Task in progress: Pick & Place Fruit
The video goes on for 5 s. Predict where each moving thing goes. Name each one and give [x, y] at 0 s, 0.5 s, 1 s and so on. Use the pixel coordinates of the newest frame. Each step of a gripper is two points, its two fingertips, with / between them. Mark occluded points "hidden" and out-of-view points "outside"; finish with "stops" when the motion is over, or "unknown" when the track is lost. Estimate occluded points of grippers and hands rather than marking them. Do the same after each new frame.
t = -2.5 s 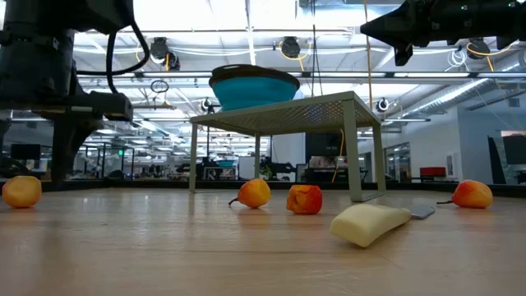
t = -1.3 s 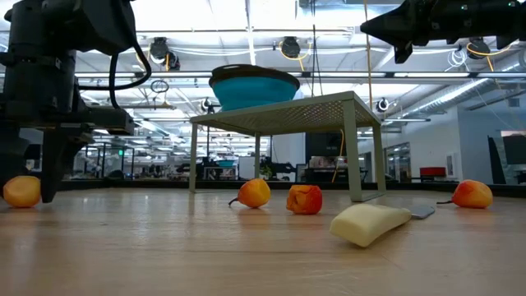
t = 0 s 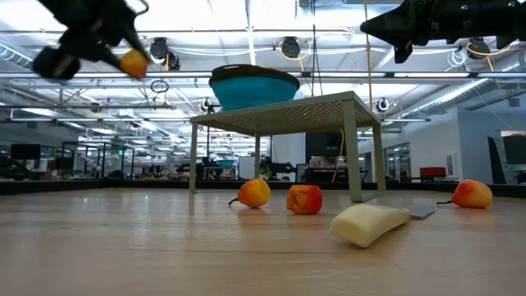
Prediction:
yellow-orange fruit: [134, 64] [155, 38] [176, 11] [189, 1] [197, 0] [205, 0] [223, 12] [235, 35] [238, 58] hidden hidden
robot's left gripper: [145, 75]/[154, 63] [188, 12]/outside outside outside outside [206, 0]/outside [225, 8]/outside [242, 33]/[248, 28] [234, 74]/[240, 72] [229, 81]/[235, 79] [228, 82]/[237, 79]

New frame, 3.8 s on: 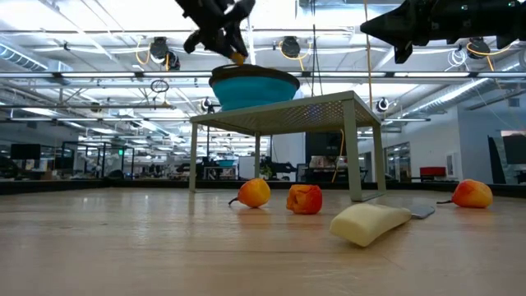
robot's left gripper: [240, 59]/[247, 56] [228, 81]/[235, 79] [229, 81]/[236, 79] [227, 81]/[238, 77] [227, 72]/[237, 66] [221, 51]/[230, 44] [223, 41]/[231, 32] [220, 41]/[227, 32] [213, 32]/[217, 21] [181, 37]/[182, 23] [159, 43]/[158, 29]
robot's right gripper: [359, 35]/[359, 35] [359, 36]/[359, 36] [359, 36]/[359, 36] [359, 36]/[359, 36] [359, 39]/[359, 39] [365, 49]/[365, 50] stops

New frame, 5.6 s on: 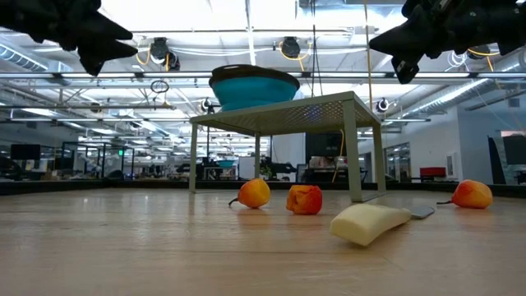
robot's left gripper: [139, 52]/[133, 37] [131, 65]/[125, 52] [131, 77]/[125, 65] [132, 83]/[126, 72] [132, 88]/[127, 78] [132, 88]/[128, 76] [133, 88]/[128, 76] [133, 89]/[131, 78] stops
robot's right gripper: [367, 52]/[367, 52] [367, 47]/[367, 47] [379, 36]/[379, 36] [400, 41]/[400, 41] [434, 81]/[434, 81] [444, 96]/[442, 99] [446, 94]/[443, 104] [444, 94]/[445, 104] [443, 94]/[445, 104] [429, 86]/[433, 98] [424, 110]/[428, 118]

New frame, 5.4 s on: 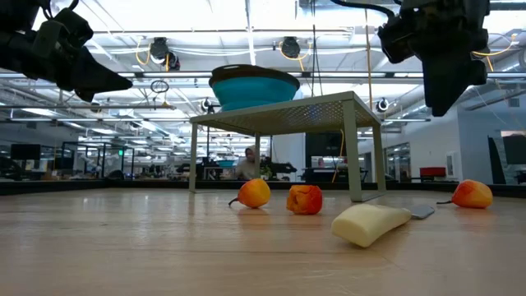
red-orange pear: [472, 194] [472, 194] [472, 194] [472, 194] [472, 194] [474, 194] [476, 195] [481, 192] [489, 161] [455, 93] hidden
robot's right gripper: [426, 118]/[433, 125] [427, 119]/[439, 128] [443, 145]/[460, 156] [451, 173]/[471, 182] [460, 193]/[480, 200] [458, 201]/[478, 209] [460, 210]/[480, 218] [467, 212]/[479, 217] [487, 178]/[499, 190] [422, 78]/[429, 103] outside/[375, 29]

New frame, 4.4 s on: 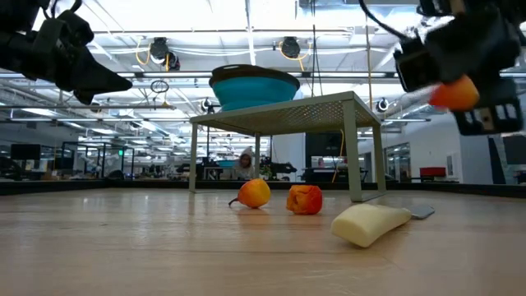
red-orange pear: [455, 93] hidden hidden hidden hidden hidden [321, 2] [320, 8] [318, 12] [308, 21] [293, 5]
robot's left gripper: [133, 86]/[132, 85] [132, 86]/[132, 85] [132, 86]/[132, 84] [132, 86]/[132, 84] [132, 86]/[132, 84] [132, 86]/[132, 84] [133, 84]/[133, 82] [138, 45]/[138, 41] [145, 36]/[140, 12] [168, 26]/outside outside
robot's right gripper: [438, 98]/[446, 121] [385, 17]/[383, 45] outside/[350, 1] outside/[324, 2] outside outside [315, 0]/[312, 16] [313, 8]/[311, 24] [311, 12]/[309, 29] [303, 21]/[302, 37] [287, 4]/[285, 20]

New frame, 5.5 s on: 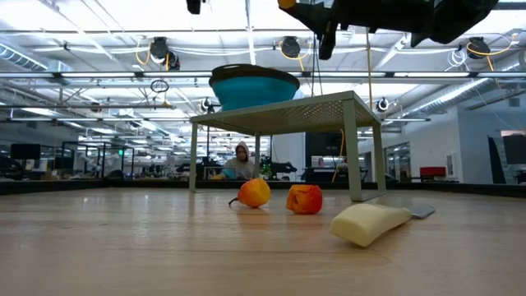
red-orange pear: [287, 0] hidden hidden hidden hidden hidden hidden hidden [269, 1] [238, 3] [224, 3]
robot's right gripper: outside/[278, 13] outside/[279, 3] outside outside outside outside outside outside/[279, 2] outside/[278, 15] [285, 11]/[281, 38] [288, 41]/[286, 52]

